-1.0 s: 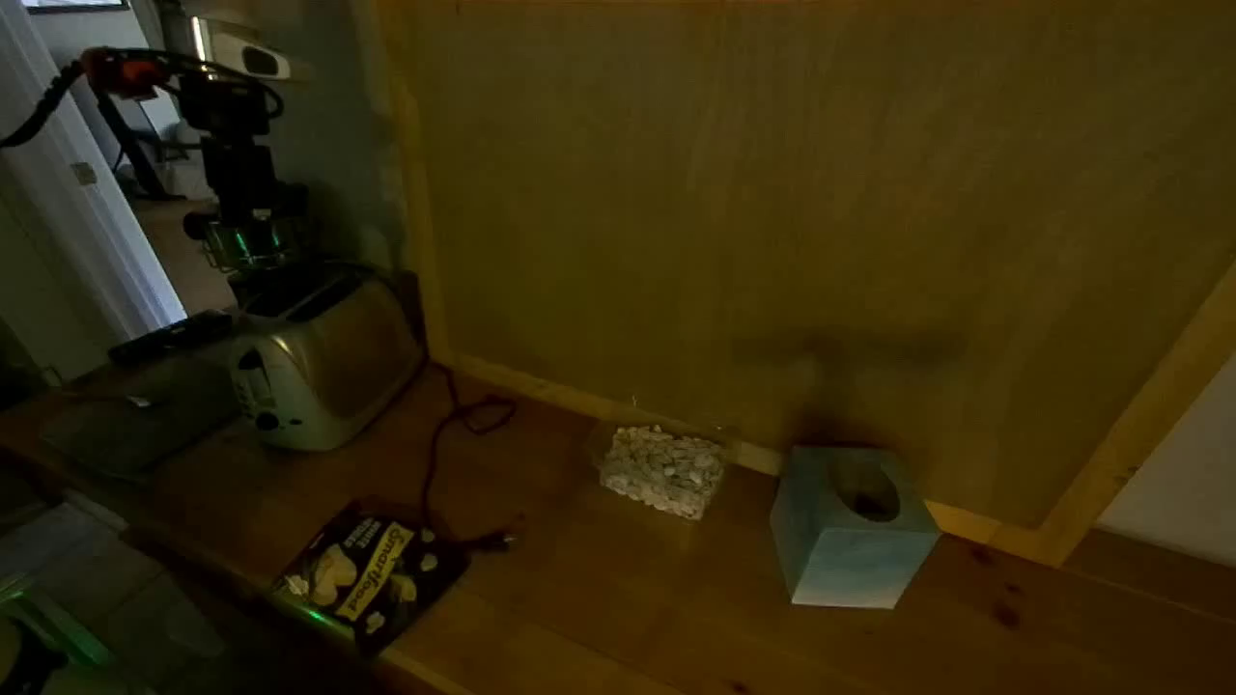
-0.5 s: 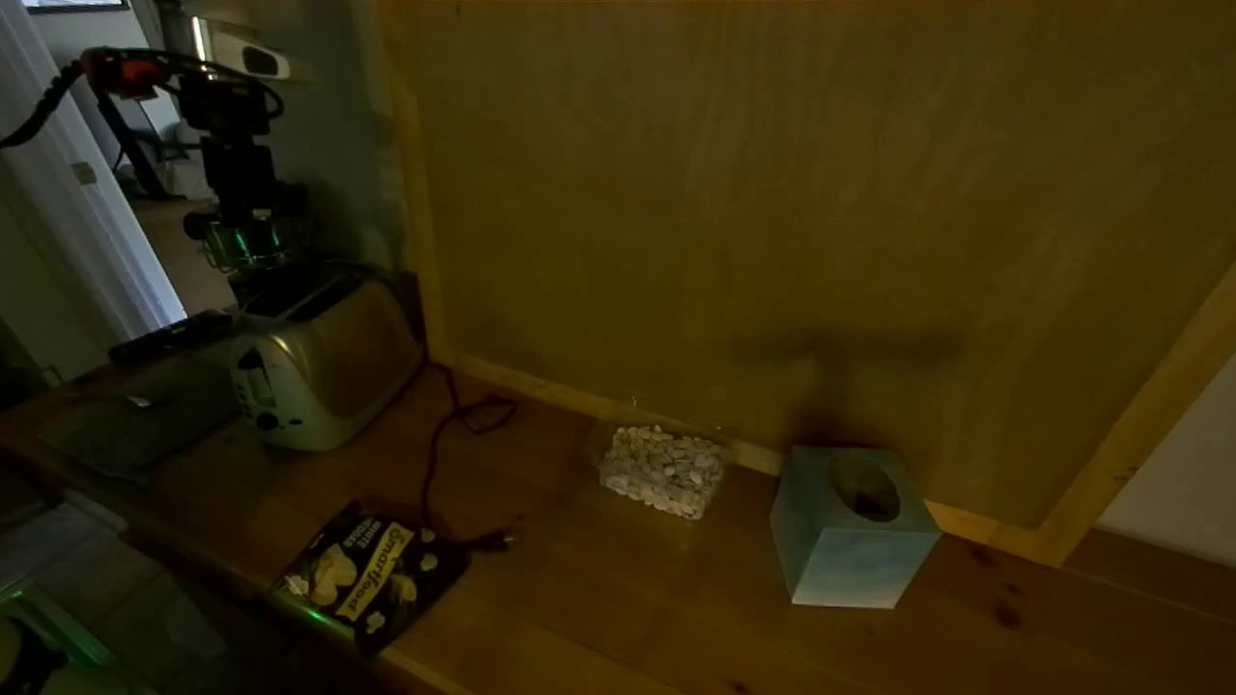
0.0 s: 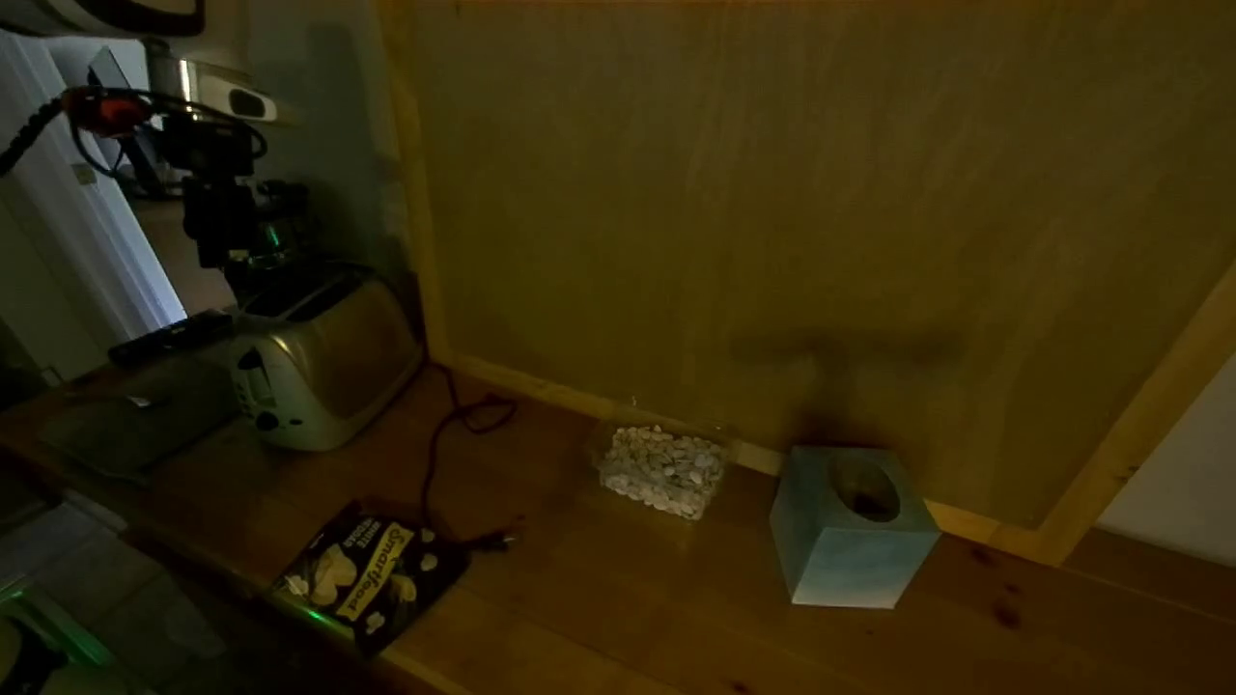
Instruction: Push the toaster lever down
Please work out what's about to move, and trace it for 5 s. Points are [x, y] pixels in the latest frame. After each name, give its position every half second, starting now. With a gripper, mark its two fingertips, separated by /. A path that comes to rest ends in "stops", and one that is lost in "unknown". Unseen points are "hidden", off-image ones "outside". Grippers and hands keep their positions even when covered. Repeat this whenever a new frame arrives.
black toaster lever: [249, 359] [249, 359] [249, 359] [249, 362] [251, 371] [254, 377] [255, 384] [256, 389] [260, 398] [256, 382] [251, 367]
gripper: [240, 278]/[217, 266] [227, 322]/[209, 313] [253, 346]/[249, 344] [255, 353]/[255, 353] [244, 360]/[243, 360] [247, 369]/[247, 368] [250, 374]/[250, 374] [251, 380]/[251, 380] [250, 391]/[250, 391] [251, 391]/[250, 391] [235, 388]/[233, 388]

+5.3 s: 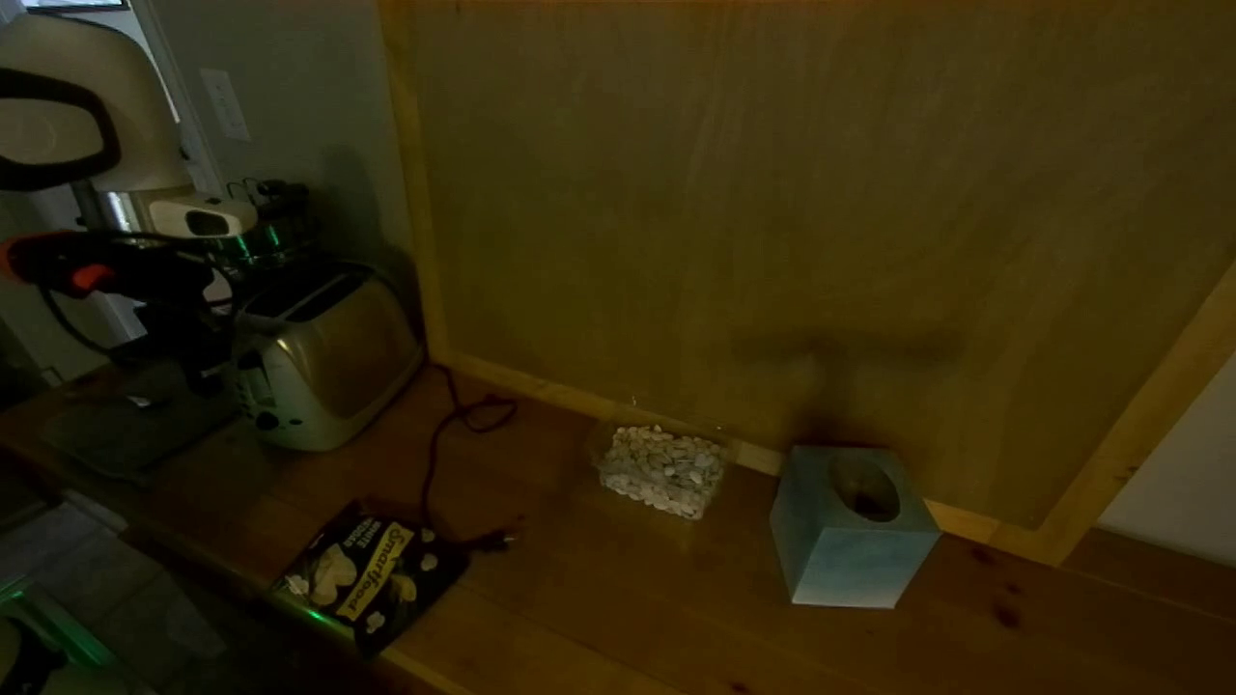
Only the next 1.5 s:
gripper: [214, 390]/[208, 387] [214, 374]/[184, 362] [236, 310]/[193, 302] [243, 277]/[203, 266]

